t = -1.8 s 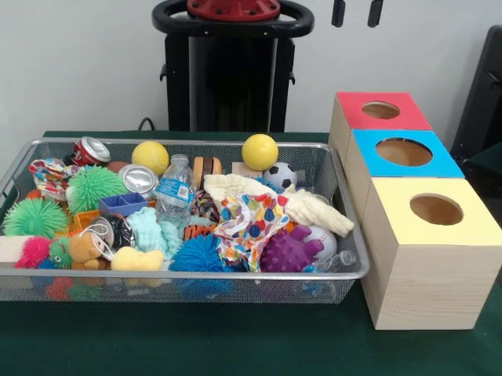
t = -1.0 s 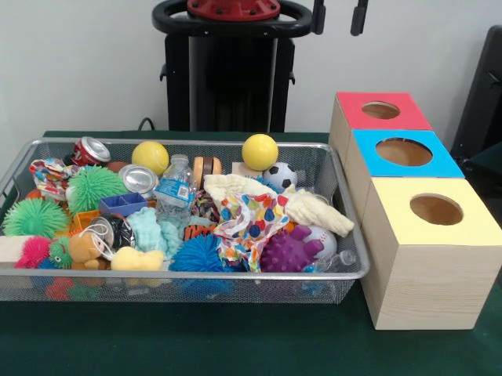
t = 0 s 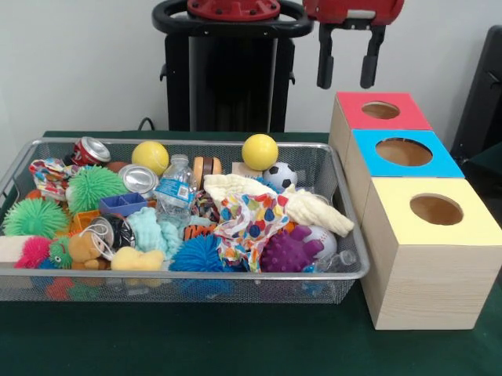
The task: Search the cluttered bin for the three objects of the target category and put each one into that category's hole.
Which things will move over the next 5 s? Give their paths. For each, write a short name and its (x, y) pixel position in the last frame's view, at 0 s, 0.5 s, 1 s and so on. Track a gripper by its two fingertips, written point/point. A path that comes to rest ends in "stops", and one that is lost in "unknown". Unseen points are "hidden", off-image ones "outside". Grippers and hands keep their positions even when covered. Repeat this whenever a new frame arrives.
gripper: (358, 83)/(328, 84) (347, 120)/(315, 123) (329, 137)/(296, 141) (328, 142)/(295, 147) (322, 150)/(289, 155) (307, 155)/(274, 159) (291, 168)/(258, 170) (273, 187)/(239, 189) (258, 205)/(225, 208) (265, 219)/(233, 223) (271, 228)/(239, 233)

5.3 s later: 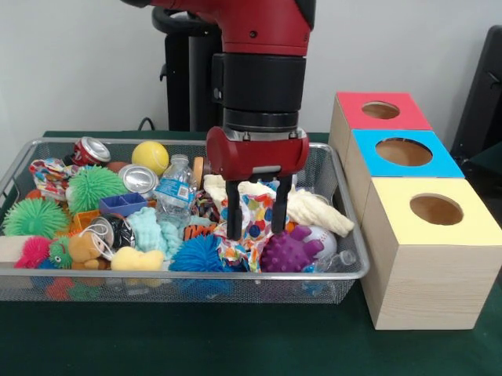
gripper: (271, 232)/(240, 237) (268, 237)/(237, 243) (261, 238)/(231, 244) (249, 237)/(220, 242) (237, 234)/(208, 238) (225, 232)/(196, 236) (223, 228)/(193, 231) (234, 223)/(205, 227) (239, 215)/(212, 219) (241, 209)/(215, 213) (241, 210)/(216, 215)

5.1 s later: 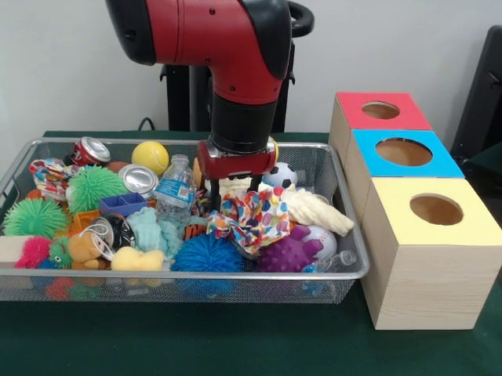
crumpled colorful polka-dot paper: (252, 221) (254, 221) (256, 208) (260, 205) (269, 202) (292, 184) (304, 160) (302, 145) (306, 131) (323, 123) (345, 119)
gripper: (243, 209)/(218, 213) (255, 206)/(229, 211) (265, 204)/(245, 208) (262, 207)/(262, 207) (266, 205)/(266, 205) (293, 187)/(293, 187) (300, 166)/(300, 166) (297, 154)/(297, 154) (299, 140)/(299, 140) (314, 134)/(314, 134) (336, 132)/(336, 132)

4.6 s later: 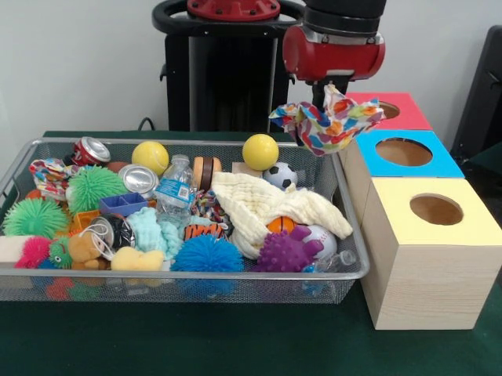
crumpled colorful polka-dot paper: (329, 122) (349, 119) (362, 117) (362, 121) (372, 129) (394, 132) (410, 128) (414, 128) (423, 132) (436, 138) (446, 140)
gripper: (318, 134)/(318, 134) (339, 132)/(339, 132) (349, 130)/(349, 130) (349, 131)/(349, 131) (357, 140)/(357, 140) (379, 140)/(379, 140) (396, 134)/(396, 134) (399, 134)/(399, 134) (406, 136)/(406, 136) (420, 143)/(420, 143) (431, 149)/(431, 149)

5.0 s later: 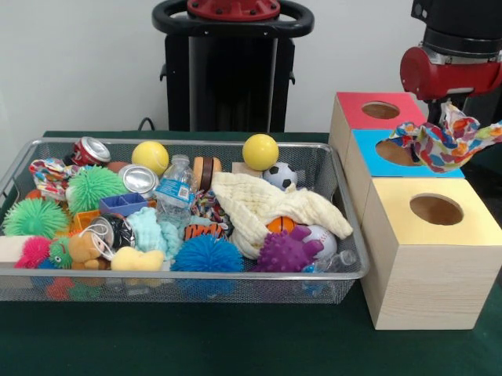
crumpled colorful polka-dot paper: (446, 140) (458, 146) (471, 150) (480, 154) (472, 153) (460, 151) (452, 153) (436, 162) (414, 172) (397, 180) (396, 181)
gripper: (430, 148)/(430, 148) (440, 154)/(440, 154) (457, 165)/(457, 165) (469, 170)/(469, 170) (463, 172)/(463, 172) (449, 172)/(449, 172) (439, 175)/(439, 175) (424, 184)/(424, 184) (399, 191)/(399, 191) (386, 196)/(386, 196) (387, 195)/(387, 195)

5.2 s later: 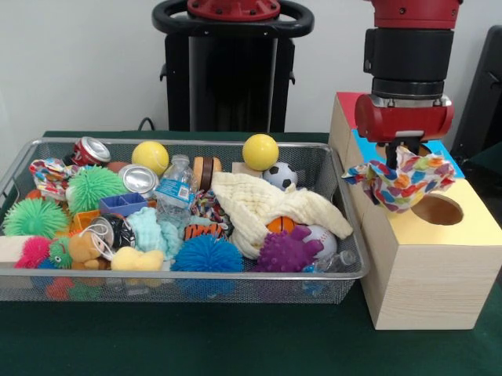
crumpled colorful polka-dot paper: (400, 180) (407, 178) (409, 178) (413, 179) (426, 180) (451, 182) (454, 184) (451, 193) (451, 192) (447, 188) (444, 186)
gripper: (394, 192)/(394, 192) (399, 191)/(399, 191) (403, 191)/(403, 191) (408, 192)/(408, 192) (418, 192)/(418, 192) (450, 196)/(450, 196) (451, 198)/(451, 198) (446, 206)/(446, 206) (447, 206)/(447, 206) (443, 202)/(443, 202) (436, 200)/(436, 200)

